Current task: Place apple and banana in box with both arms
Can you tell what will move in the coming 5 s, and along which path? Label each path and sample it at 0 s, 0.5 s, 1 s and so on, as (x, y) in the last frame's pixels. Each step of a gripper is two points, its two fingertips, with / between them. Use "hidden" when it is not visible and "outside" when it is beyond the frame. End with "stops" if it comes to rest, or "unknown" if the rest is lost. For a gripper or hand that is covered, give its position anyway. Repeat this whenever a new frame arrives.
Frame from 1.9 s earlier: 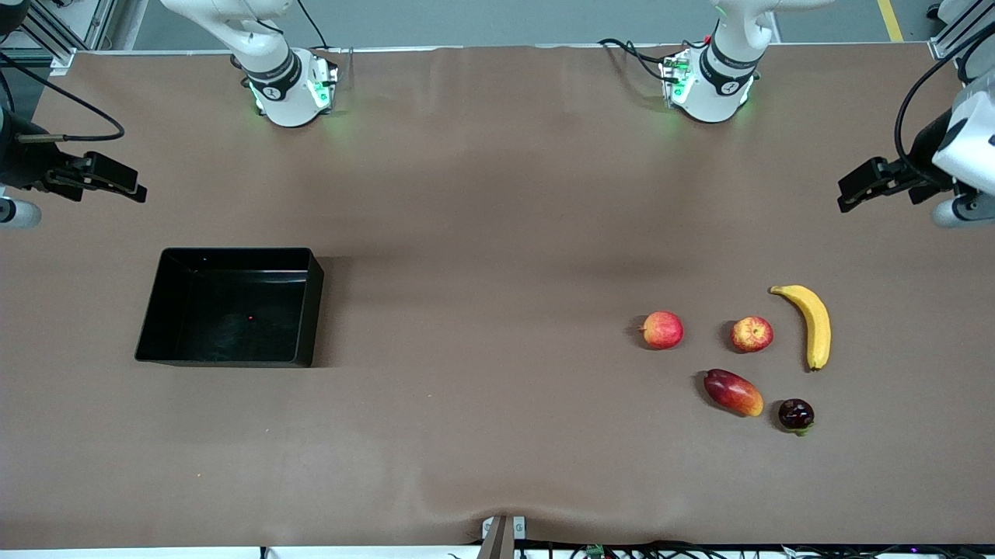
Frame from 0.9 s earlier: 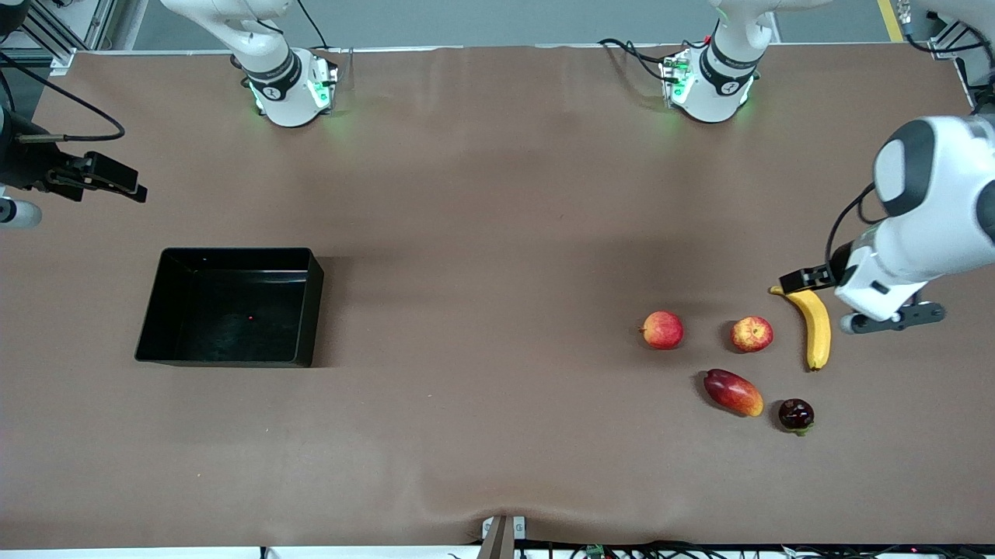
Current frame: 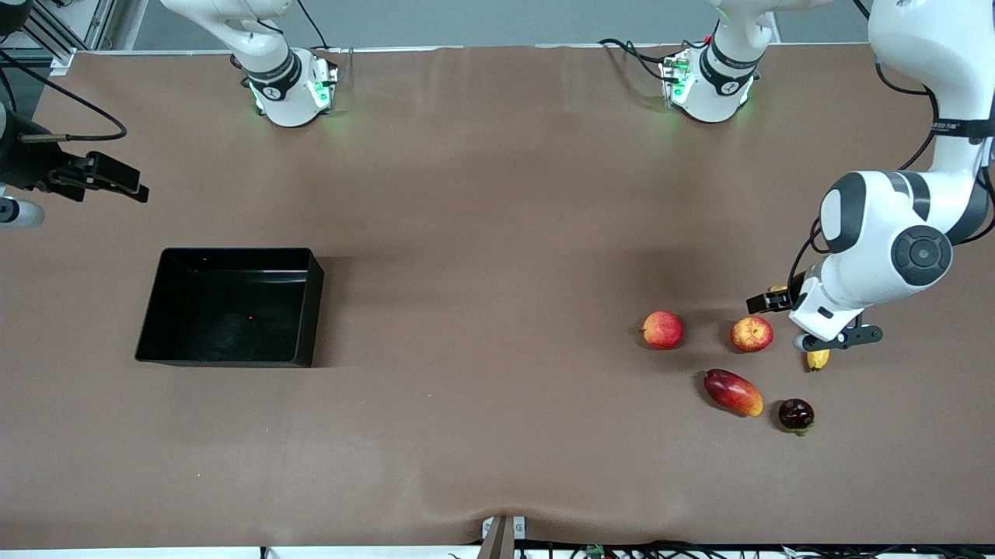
robot's left gripper: (754, 309)/(798, 302) (747, 311)/(790, 304) (746, 312)/(789, 305) (747, 312)/(790, 305) (747, 312)/(789, 304) (741, 320)/(782, 313) (735, 329)/(776, 322) (728, 335)/(766, 329) (733, 339)/(763, 334) (743, 330)/(774, 325) (747, 317)/(781, 312)

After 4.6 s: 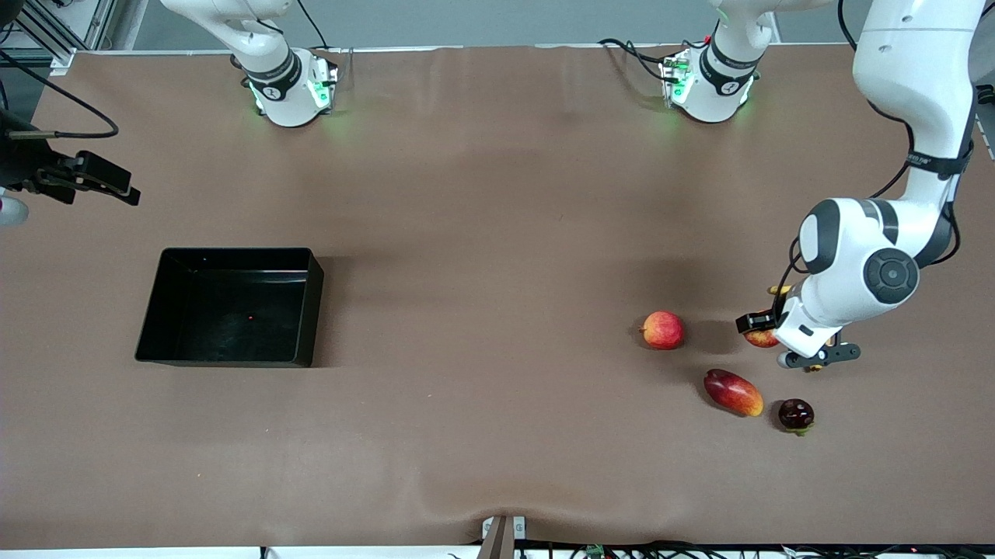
red-yellow apple: (762, 329) (766, 318) (748, 315) (722, 310) (697, 306) (681, 303) (666, 300) stops
black box: (232, 307) (232, 307) (232, 307) (232, 307) (232, 307) (232, 307) (232, 307) (233, 307) (254, 307) (373, 292) (492, 276)
robot's left gripper: (744, 329)/(776, 324) (747, 316)/(781, 311) (734, 312)/(769, 306) (705, 311)/(738, 303) (671, 305)/(704, 296) (649, 299)/(682, 288) stops
robot's right gripper: (75, 198)/(135, 199) (68, 194)/(129, 196) (52, 179)/(113, 183) (54, 176)/(115, 180) (85, 249)/(136, 255) (104, 304)/(146, 303) (141, 303)/(173, 301) (157, 308)/(160, 308) (172, 316)/(174, 316) (304, 307)/(306, 307) (423, 275)/(426, 275)

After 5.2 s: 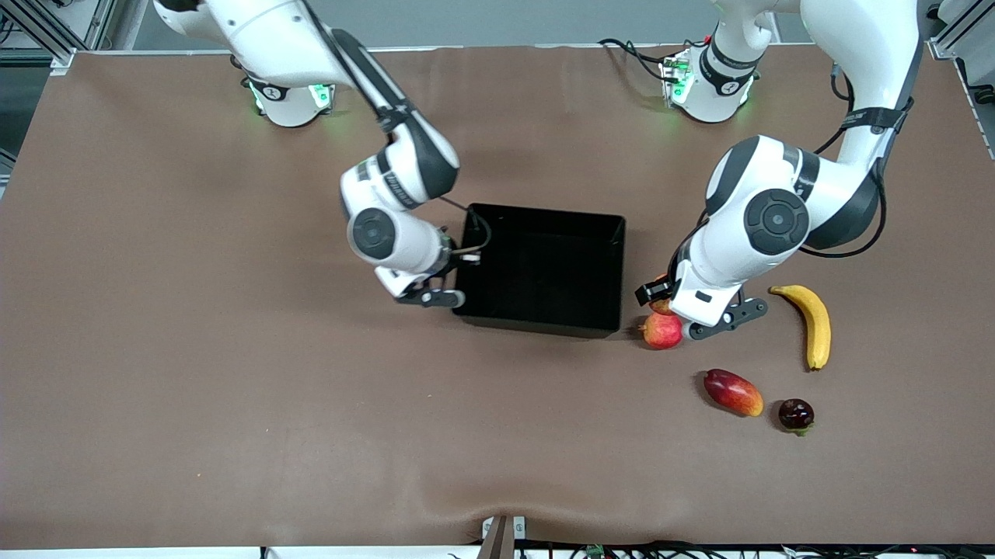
red-yellow apple: (664, 298) hidden hidden hidden hidden hidden (588, 262) stops
robot's left gripper: (647, 299)/(680, 286) (615, 290)/(646, 274) (577, 271)/(604, 254) (569, 264)/(595, 249) (567, 272)/(594, 256) (576, 284)/(612, 261) (665, 293)/(709, 270) (789, 301)/(835, 284) (793, 299)/(834, 289) (789, 311)/(826, 303) (802, 312)/(821, 309)
robot's right gripper: (460, 264)/(462, 264) (470, 256)/(489, 256) (401, 268)/(443, 273) (229, 269)/(273, 275) (102, 222)/(150, 227) (62, 202)/(120, 206) (54, 199)/(115, 201) (55, 196)/(116, 197) (48, 187)/(110, 188) stops

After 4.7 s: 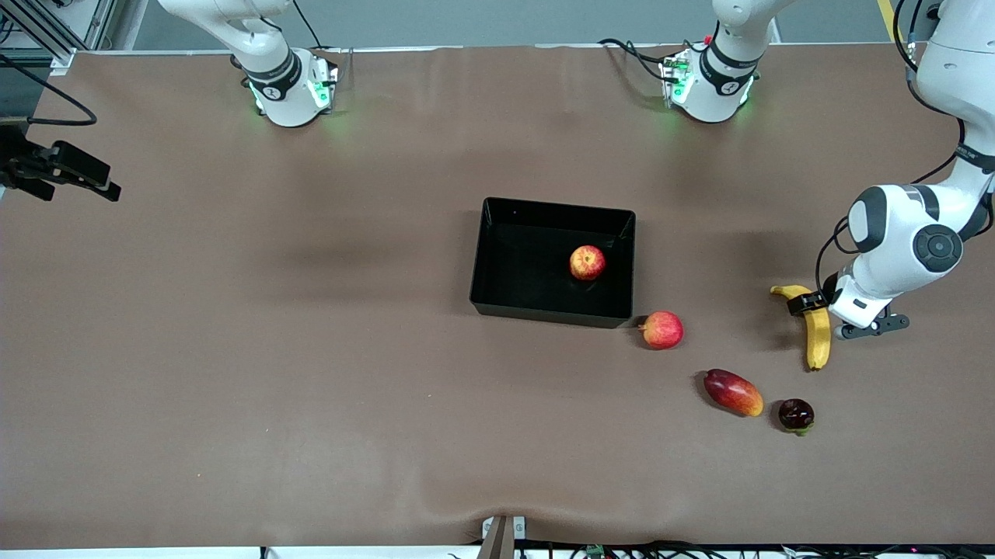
yellow banana: (810, 321) (818, 320) (788, 313) (709, 308) (605, 293) (550, 272) (535, 254) (530, 257) (527, 264) stops
robot's left gripper: (793, 311)/(828, 304) (810, 314)/(827, 310) (794, 304)/(813, 300) (699, 299)/(717, 292) (584, 283)/(601, 274) (536, 264)/(551, 253) (522, 238)/(536, 227) (524, 250)/(537, 240) (512, 258)/(533, 242) (562, 298)/(596, 268) (706, 302)/(759, 279)
robot's right gripper: (54, 195)/(115, 195) (41, 185)/(103, 186) (39, 183)/(102, 185) (33, 176)/(95, 179) (52, 177)/(115, 177) (53, 164)/(116, 164) (51, 161)/(113, 161) (48, 169)/(111, 170) stops

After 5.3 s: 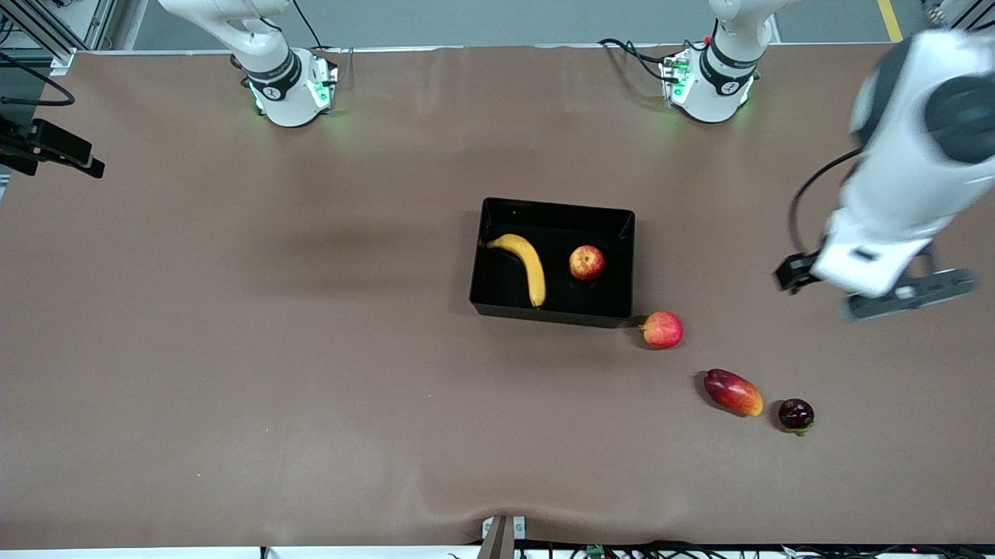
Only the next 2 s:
robot's left gripper: (791, 289)/(854, 272) (853, 238)/(921, 228) (866, 196)/(932, 187) (869, 182)/(934, 173) (864, 169)/(929, 162)

